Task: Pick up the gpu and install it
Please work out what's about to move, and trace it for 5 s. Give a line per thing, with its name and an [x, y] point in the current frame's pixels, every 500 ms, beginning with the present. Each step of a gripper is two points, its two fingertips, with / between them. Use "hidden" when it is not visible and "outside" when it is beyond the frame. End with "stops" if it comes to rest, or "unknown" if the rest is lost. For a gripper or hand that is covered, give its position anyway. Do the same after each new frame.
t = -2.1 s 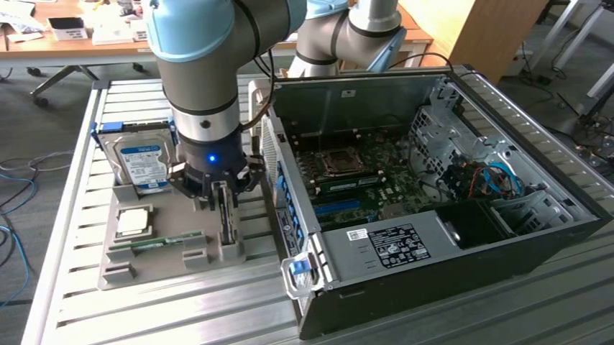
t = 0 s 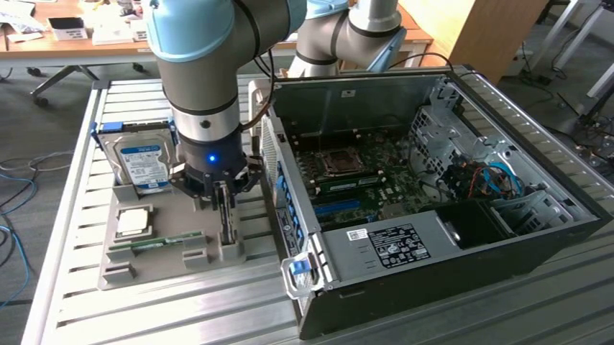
graphics card: [225, 207] [225, 207] [225, 207] [225, 207] [225, 207] [225, 207] [225, 207] [225, 204] [224, 201] [224, 197] [223, 194]
gripper: [233, 205]/[217, 207] [230, 206]/[219, 207] [230, 206]/[220, 207] [230, 206]/[220, 207] [230, 205]/[219, 207] [230, 205]/[219, 207] [230, 205]/[219, 207] [229, 203]/[219, 205] [229, 199]/[218, 201] [228, 195]/[217, 196] [228, 190]/[217, 192]

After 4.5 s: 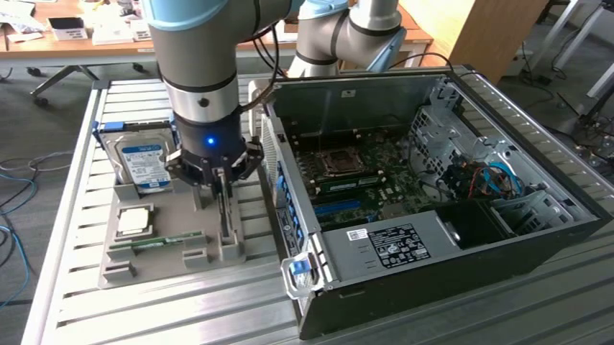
graphics card: [224, 197] [223, 194] [223, 190] [222, 189] [222, 187] [222, 185] [221, 182] [221, 179] [220, 177] [220, 172] [219, 169]
gripper: [228, 195]/[217, 196] [228, 190]/[217, 192] [228, 187]/[216, 189] [227, 186]/[216, 188] [227, 185]/[216, 186] [227, 182]/[215, 184] [227, 179]/[215, 181] [226, 177]/[215, 178] [226, 174]/[214, 175] [226, 170]/[214, 172] [225, 166]/[213, 168]

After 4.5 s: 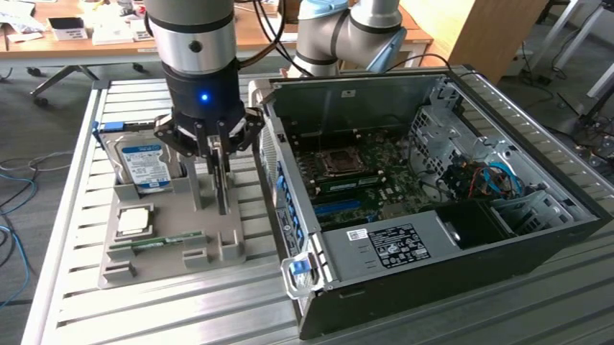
graphics card: [220, 172] [219, 169] [219, 168] [218, 166] [218, 162] [217, 159] [216, 155] [216, 151] [215, 147] [215, 143] [215, 142]
gripper: [226, 170]/[214, 172] [225, 166]/[213, 168] [225, 165]/[213, 167] [225, 164]/[212, 166] [224, 159]/[212, 161] [224, 156]/[211, 157] [223, 153]/[211, 154] [223, 148]/[210, 149] [222, 144]/[209, 146] [222, 141]/[209, 142] [222, 139]/[208, 140]

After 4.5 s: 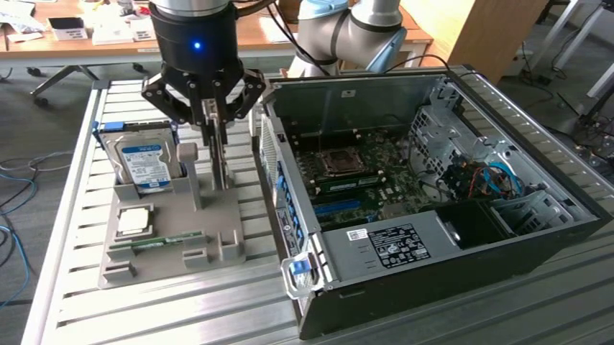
graphics card: [215, 143] [215, 142] [215, 140] [215, 139] [215, 137] [214, 135] [214, 132] [213, 128] [213, 124] [212, 120] [212, 118]
gripper: [222, 141]/[209, 142] [222, 139]/[208, 140] [222, 137]/[208, 139] [222, 137]/[208, 139] [222, 137]/[208, 139] [221, 135]/[208, 137] [221, 131]/[207, 133] [220, 127]/[207, 129] [220, 124]/[206, 125] [220, 121]/[206, 122] [219, 118]/[205, 119]

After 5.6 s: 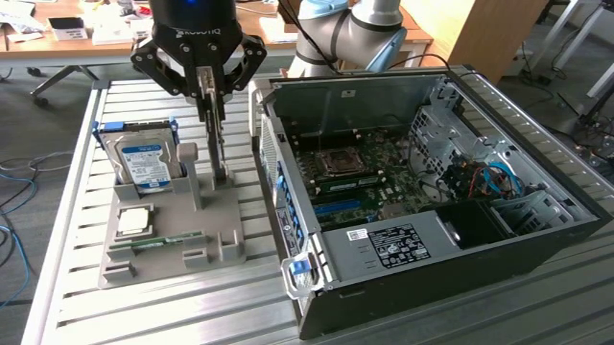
graphics card: [212, 116] [211, 115] [211, 115] [211, 114] [212, 114] [215, 114] [219, 113] [224, 113] [231, 113] [238, 112] [246, 112]
gripper: [219, 117]/[205, 118] [219, 116]/[205, 118] [219, 115]/[205, 116] [219, 115]/[205, 116] [219, 114]/[205, 116] [222, 114]/[207, 115] [225, 114]/[211, 115] [229, 113]/[215, 114] [234, 113]/[220, 114] [243, 112]/[229, 113] [251, 111]/[237, 112]

